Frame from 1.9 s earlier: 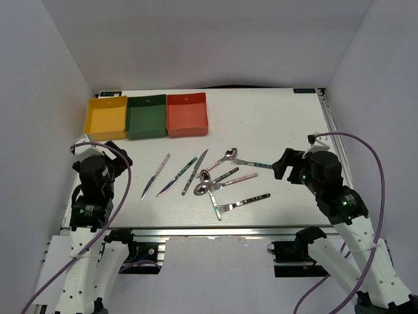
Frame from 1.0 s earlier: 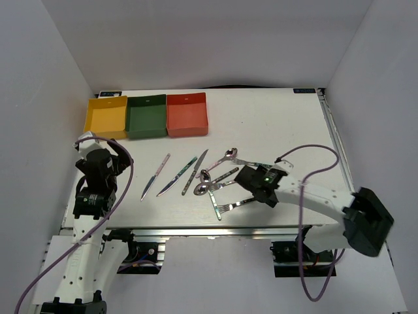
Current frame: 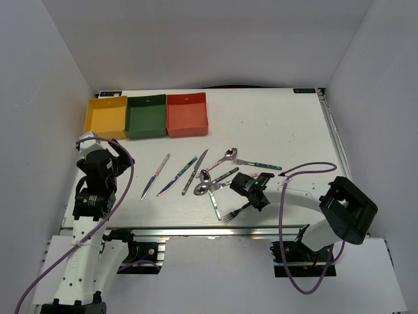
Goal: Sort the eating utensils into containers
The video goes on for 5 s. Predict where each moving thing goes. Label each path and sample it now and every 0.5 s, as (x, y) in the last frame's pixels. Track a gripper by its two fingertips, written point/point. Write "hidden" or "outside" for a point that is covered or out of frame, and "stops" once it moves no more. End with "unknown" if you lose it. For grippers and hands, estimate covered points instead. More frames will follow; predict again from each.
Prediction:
black-handled fork: (244, 207) (233, 196) (223, 184) (218, 173) (193, 107) (191, 115) stops
pink-handled fork: (234, 181) (234, 181) (234, 181) (234, 181) (234, 181) (234, 181) (234, 181) (234, 181) (234, 181) (236, 188) (224, 181)
robot's left gripper: (105, 164)/(126, 152) (187, 167)/(200, 168) (220, 182)/(229, 184) (225, 177)/(225, 177) (197, 104)/(197, 104) (192, 111)/(193, 109) (185, 104)/(196, 90) (151, 115)/(171, 107) (133, 164)/(155, 158) (132, 163)/(154, 157) (167, 161)/(185, 160)
robot's right gripper: (257, 199)/(257, 199) (238, 174)/(239, 175) (225, 164)/(226, 165) (216, 161)/(235, 165) (273, 156)/(290, 166) (268, 163)/(288, 170) (254, 163)/(277, 167) (249, 165)/(264, 170) (242, 176)/(251, 183) (246, 181)/(248, 183) (237, 179)/(238, 180)

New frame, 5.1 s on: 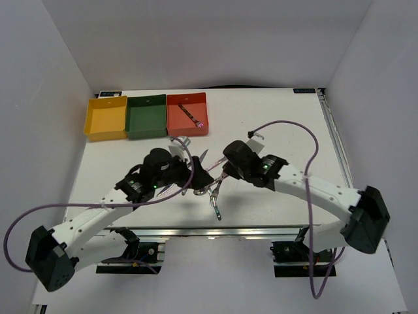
pink-handled fork: (221, 179) (216, 179) (207, 162) (189, 113) (188, 117) stops
green-handled fork: hidden hidden hidden (256, 164) (256, 164) (256, 164) (256, 164) (257, 165) (258, 167) (250, 151) (202, 95)
robot's left gripper: (197, 175)/(213, 179) (220, 180)/(225, 181) (212, 162)/(212, 162) (190, 102)/(190, 101) (185, 111)/(193, 100) (162, 108)/(178, 98) (161, 165)/(179, 165) (162, 164)/(180, 165) (162, 164)/(180, 165) (149, 161)/(168, 160) (143, 161)/(164, 157)
robot's right gripper: (226, 166)/(227, 167) (218, 167)/(219, 168) (235, 152)/(255, 160) (260, 158)/(280, 167) (261, 158)/(283, 165) (249, 163)/(268, 160) (252, 169)/(267, 157) (250, 165)/(257, 159) (256, 165)/(257, 164) (241, 142)/(243, 141) (193, 87)/(195, 86)

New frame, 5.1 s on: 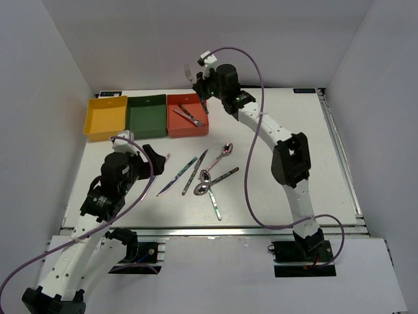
green-handled fork: (197, 89) (191, 102) (188, 112) (189, 115) stops
black-handled spoon: (216, 181) (216, 181) (216, 181) (216, 181) (216, 181) (216, 181) (218, 184) (212, 155) (148, 109) (139, 109) (145, 118)
robot's left gripper: (144, 161)/(164, 157) (145, 160)/(164, 158) (144, 160)/(164, 157) (169, 160)/(190, 161) (213, 164)/(226, 173) (226, 172)/(230, 176) (230, 175)/(232, 177) (219, 138)/(222, 139) (127, 85)/(129, 84) (132, 98)/(134, 97) (136, 109)/(144, 100)
robot's right gripper: (194, 86)/(196, 85) (188, 99)/(190, 97) (192, 83)/(209, 73) (247, 163)/(267, 163) (270, 171)/(287, 173) (265, 181)/(282, 181) (264, 181)/(279, 181) (264, 180)/(279, 180) (258, 179)/(272, 178) (245, 179)/(259, 179) (219, 188)/(236, 185)

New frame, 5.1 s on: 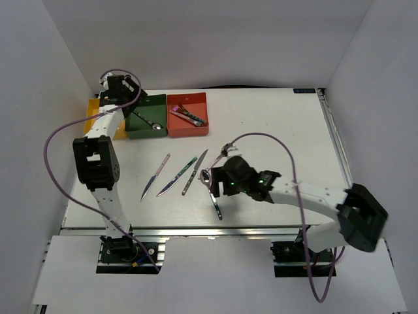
green-handled spoon: (212, 194) (213, 196) (215, 199) (199, 196) (190, 169) (172, 130) (148, 100) (143, 106) (147, 111) (151, 116) (151, 116)
robot's left gripper: (132, 108)/(145, 95) (125, 121)/(144, 112) (165, 168)/(178, 162) (185, 169)/(193, 166) (188, 164)/(189, 163) (155, 111)/(156, 110) (132, 91)/(132, 90) (130, 97)/(133, 96) (127, 99)/(144, 91) (206, 114)/(226, 120) (211, 160)/(224, 169)
robot's right gripper: (211, 189)/(229, 185) (209, 191)/(215, 189) (213, 197)/(215, 196) (196, 192)/(197, 191) (185, 190)/(201, 181) (237, 174)/(257, 171) (252, 184)/(273, 181) (245, 186)/(266, 182) (239, 181)/(261, 178) (242, 170)/(263, 172) (259, 184)/(280, 186)

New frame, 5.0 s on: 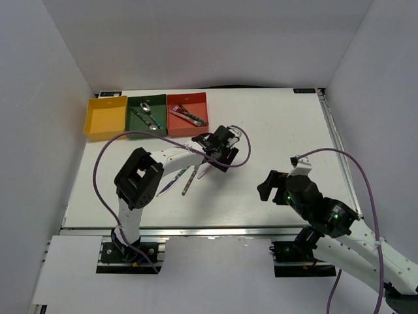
pink-handled spoon: (216, 160) (216, 160) (187, 137) (154, 110) (147, 111) (149, 117) stops
pink-handled knife: hidden hidden hidden (155, 177) (155, 177) (155, 177) (155, 177) (156, 182) (152, 175) (129, 135) (104, 108)
green-handled knife: (177, 177) (177, 177) (177, 177) (177, 177) (177, 177) (177, 177) (177, 177) (182, 177) (187, 177) stops
robot's left gripper: (212, 159)/(225, 167) (216, 160)/(218, 161) (209, 154)/(209, 154) (138, 88)/(138, 88) (145, 121)/(153, 114) (153, 111)/(173, 105) (159, 160)/(175, 161) (163, 166)/(165, 166) (154, 166)/(157, 166) (103, 96)/(104, 94) (82, 94)/(84, 93)
robot's right gripper: (258, 187)/(279, 188) (257, 188)/(277, 189) (258, 186)/(278, 187) (253, 187)/(273, 186) (248, 188)/(268, 186) (248, 188)/(268, 185) (244, 198)/(261, 192) (244, 198)/(260, 192) (244, 198)/(261, 191) (240, 197)/(256, 191) (236, 197)/(252, 192)

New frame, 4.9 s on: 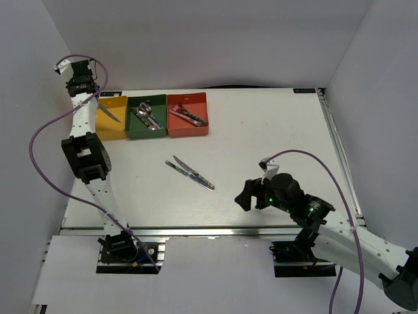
pink-handled knife: (104, 109) (106, 106) (108, 116) (106, 120) hidden (106, 120) stops
black-handled knife: (194, 172) (194, 172) (194, 172) (194, 172) (193, 172) (193, 169) (198, 169) (194, 166) (175, 153) (148, 133) (114, 118)
robot's left gripper: (86, 93)/(87, 92) (92, 87)/(93, 86) (91, 98)/(102, 90) (109, 94)/(128, 83) (114, 159)/(136, 150) (119, 162)/(141, 153) (130, 160)/(150, 153) (187, 170)/(200, 166) (200, 162)/(200, 162) (147, 125)/(148, 124) (103, 111)/(104, 110)
robot's right gripper: (235, 198)/(252, 193) (235, 197)/(251, 190) (232, 197)/(249, 191) (215, 185)/(228, 179) (204, 177)/(212, 172) (200, 177)/(206, 173) (203, 175)/(205, 174) (204, 170)/(205, 169) (196, 177)/(197, 176) (215, 172)/(233, 167) (228, 182)/(246, 176)

